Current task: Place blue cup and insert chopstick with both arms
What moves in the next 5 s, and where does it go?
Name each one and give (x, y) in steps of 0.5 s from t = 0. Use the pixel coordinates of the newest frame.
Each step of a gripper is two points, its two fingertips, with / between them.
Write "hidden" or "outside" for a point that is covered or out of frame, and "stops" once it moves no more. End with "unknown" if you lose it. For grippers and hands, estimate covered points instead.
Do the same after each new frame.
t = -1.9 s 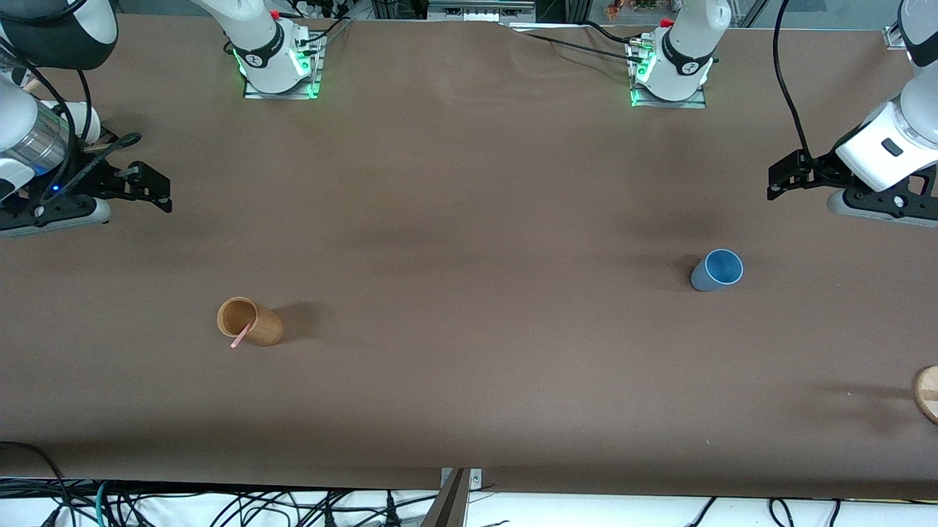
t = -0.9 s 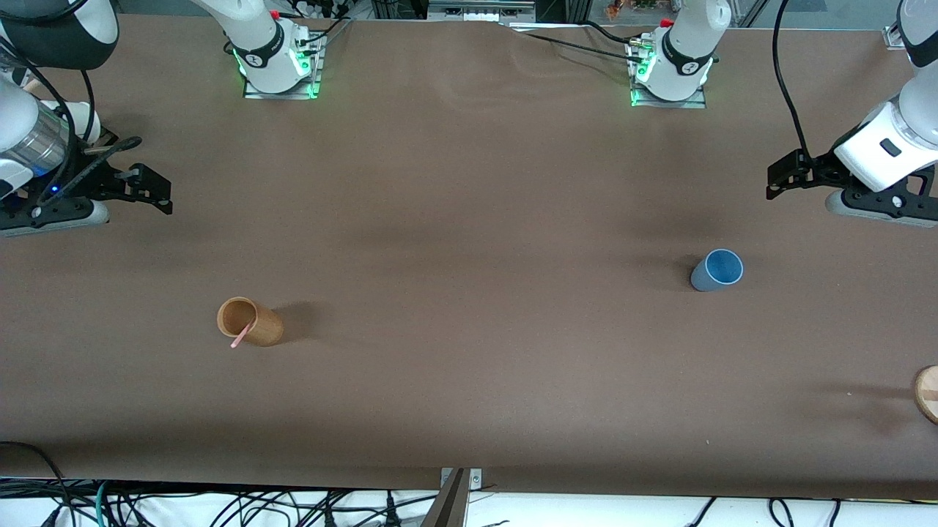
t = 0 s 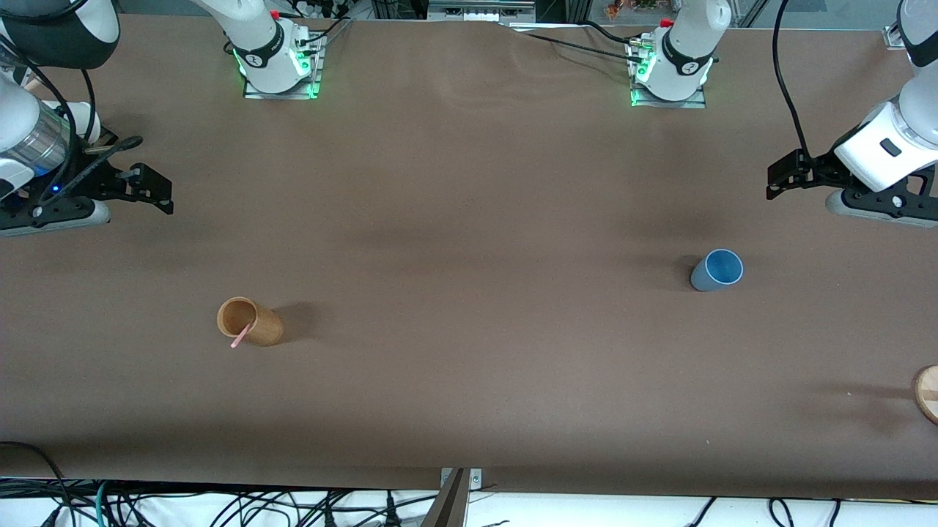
blue cup: (717, 271) (717, 271) (717, 271) (717, 271) (717, 271) (717, 271) (717, 271) (717, 271) (693, 267) (658, 261) (531, 241)
robot's left gripper: (770, 194)/(827, 202) (768, 195)/(824, 204) (768, 196)/(825, 205) (778, 207)/(835, 214) (789, 220)/(845, 226) (759, 269)/(804, 275) (721, 265)/(760, 272) (718, 269)/(735, 273) (728, 276)/(730, 276) (673, 266)/(675, 266) (542, 240)/(544, 239)
robot's right gripper: (110, 218)/(168, 210) (110, 218)/(168, 210) (110, 218)/(168, 210) (110, 218)/(168, 210) (110, 218)/(168, 210) (104, 220)/(163, 211) (153, 281)/(207, 270) (198, 327)/(246, 315) (221, 342)/(253, 334) (227, 344)/(251, 337) (237, 342)/(245, 340)

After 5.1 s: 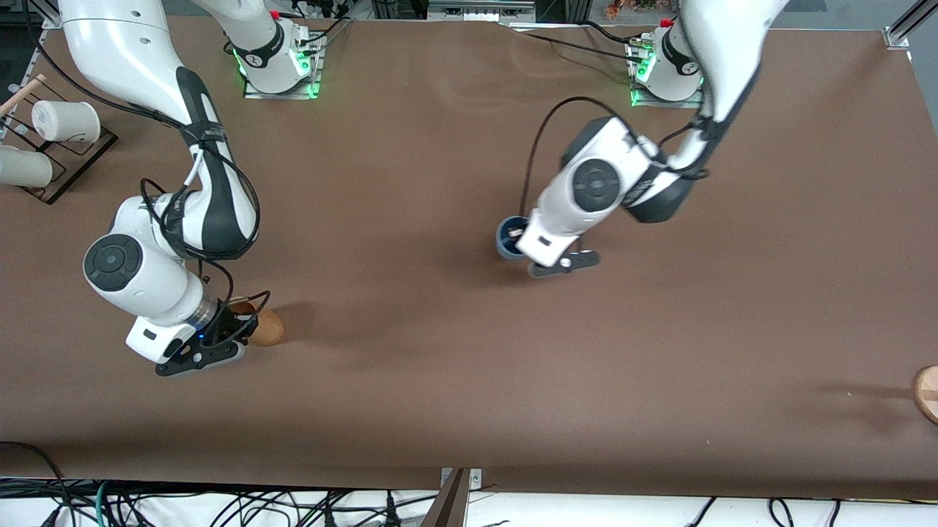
blue cup: (514, 239) (492, 255) stops
pink chopstick: hidden hidden (234, 269) hidden (467, 240) (474, 245) (485, 252) (491, 258) stops
robot's left gripper: (527, 237)/(529, 237) (503, 252)/(509, 251) (512, 242)/(549, 238) (638, 246)/(688, 250) (737, 221)/(795, 224) (747, 208)/(805, 211) stops
robot's right gripper: (238, 342)/(243, 341) (236, 345)/(240, 344) (213, 308)/(217, 307) (281, 267)/(286, 265) (432, 240)/(437, 239) (475, 259)/(479, 258) (486, 254)/(491, 253) (489, 257)/(493, 257) (480, 260)/(498, 259) (411, 258)/(462, 259) (277, 270)/(333, 265)

